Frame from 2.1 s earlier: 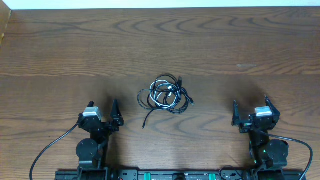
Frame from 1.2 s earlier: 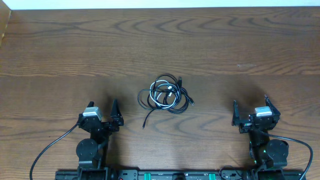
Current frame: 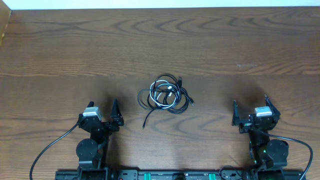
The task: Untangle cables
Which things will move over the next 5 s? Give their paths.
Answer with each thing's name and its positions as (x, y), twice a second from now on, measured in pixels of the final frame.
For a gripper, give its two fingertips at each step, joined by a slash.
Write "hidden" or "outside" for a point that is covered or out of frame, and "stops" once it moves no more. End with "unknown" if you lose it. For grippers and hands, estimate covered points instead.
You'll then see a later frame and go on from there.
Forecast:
robot's left gripper: (93, 103)/(115, 101) (93, 103)/(115, 101) (94, 103)/(116, 102) (96, 105)/(117, 103) (98, 105)/(119, 102) (100, 103)/(120, 100) (100, 103)/(121, 101) (101, 104)/(121, 102) (102, 103)/(122, 101) (100, 97)/(121, 94) (100, 97)/(121, 94)

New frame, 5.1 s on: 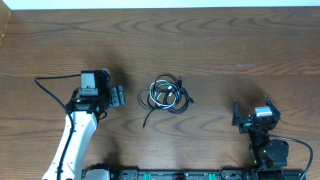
robot's left gripper: (100, 97)/(121, 94) (100, 97)/(121, 94) (101, 97)/(121, 94) (101, 97)/(121, 93) (101, 96)/(121, 93) (101, 94)/(121, 91) (101, 94)/(121, 91) (100, 90)/(121, 87) (100, 77)/(121, 74) (110, 76)/(129, 73) (111, 75)/(128, 73)

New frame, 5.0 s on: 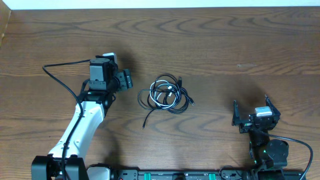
black cable: (166, 96) (166, 96) (166, 96) (166, 96) (167, 96) (169, 94) (171, 93) (167, 83) (172, 73) (178, 65) (178, 64)
white cable: (164, 93) (164, 93) (164, 93) (164, 93) (164, 93) (167, 92) (169, 91) (162, 81) (168, 70) (175, 62) (176, 61)
robot's left gripper: (111, 75)/(128, 73) (133, 77)/(154, 85) (139, 82)/(157, 95) (151, 88)/(165, 105) (148, 87)/(163, 103) (152, 89)/(159, 96) (157, 87)/(157, 88) (148, 75)/(149, 75) (161, 70)/(162, 70) (167, 56)/(168, 56) (168, 51)/(168, 52)
robot's right gripper: (235, 102)/(264, 98) (235, 102)/(264, 98) (235, 102)/(264, 98) (235, 102)/(264, 98) (235, 102)/(264, 98) (235, 102)/(264, 98) (235, 102)/(264, 98) (235, 102)/(264, 98) (234, 102)/(262, 98) (227, 103)/(253, 96) (219, 78)/(240, 69)

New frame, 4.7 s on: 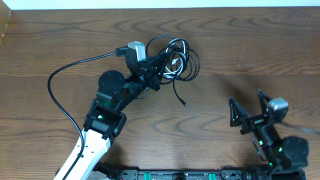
black cable: (178, 62) (179, 65) (179, 65) (178, 64) (178, 64) (181, 61) (194, 65) (203, 72) (203, 70) (195, 67) (192, 67)
white cable: (175, 60) (176, 62) (176, 62) (176, 61) (176, 62) (178, 60) (188, 67) (198, 75) (198, 72) (193, 69) (190, 66)
robot's left gripper: (167, 54)/(168, 54) (169, 52)/(169, 52) (168, 49)/(169, 49) (169, 49)/(170, 49) (170, 49)/(170, 49) (174, 51)/(175, 51) (166, 61)/(183, 62) (164, 75)/(183, 87) (189, 86)/(200, 111) (187, 70)/(203, 90) (188, 71)/(200, 84)
robot's right gripper: (231, 98)/(256, 92) (210, 69)/(224, 61) (198, 61)/(203, 65) (194, 61)/(198, 64) (184, 57)/(188, 64) (184, 61)/(184, 61) (192, 64)/(192, 64) (209, 69)/(209, 69) (208, 68)/(208, 68) (201, 68)/(201, 68) (197, 68)/(197, 68)

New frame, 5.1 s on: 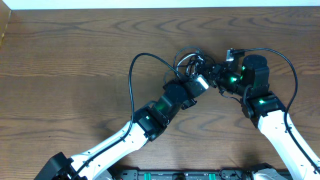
black cable: (191, 67) (194, 69) (199, 68) (203, 59) (188, 56) (166, 63) (175, 62) (187, 76) (199, 90) (208, 102) (204, 104)
white cable: (189, 66) (189, 66) (192, 65) (197, 62) (180, 62) (143, 48) (159, 58) (168, 75) (177, 92) (183, 105) (180, 103)
robot's left gripper: (192, 76)/(195, 80) (194, 78)/(195, 79) (193, 74)/(194, 75) (205, 67)/(206, 68) (174, 55)/(175, 56) (144, 50)/(145, 50) (161, 60)/(163, 61) (185, 80)/(186, 81) (185, 83)/(186, 84) (188, 105)/(189, 106) (182, 100)/(183, 101)
robot's right gripper: (197, 68)/(197, 68) (197, 61)/(205, 72) (213, 62)/(224, 74) (211, 73)/(227, 76) (226, 80)/(247, 89) (235, 81)/(255, 93) (211, 74)/(228, 73) (203, 79)/(215, 70) (201, 78)/(211, 68) (195, 97)/(202, 80) (188, 101)/(191, 88)

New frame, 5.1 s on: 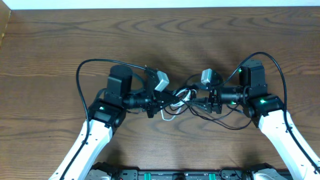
black cable: (203, 104) (200, 103) (201, 102) (199, 99) (201, 101) (201, 101) stops
white cable: (179, 102) (173, 102) (177, 100) (177, 94) (179, 98) (180, 97) (181, 95) (181, 95) (182, 98) (181, 98) (181, 96)
robot's left gripper: (179, 97)/(179, 98) (174, 96)/(175, 97) (177, 90)/(177, 92) (178, 89)/(178, 90) (179, 94)/(179, 95) (179, 93)/(179, 95) stops
robot's right gripper: (188, 101)/(191, 88) (194, 86)/(199, 76) (196, 92)/(202, 82) (196, 92)/(203, 80) (196, 90)/(203, 78) (195, 91)/(204, 78) (195, 89)/(204, 75) (193, 90)/(201, 73) (193, 89)/(202, 74) (194, 88)/(203, 74) (197, 87)/(206, 73)

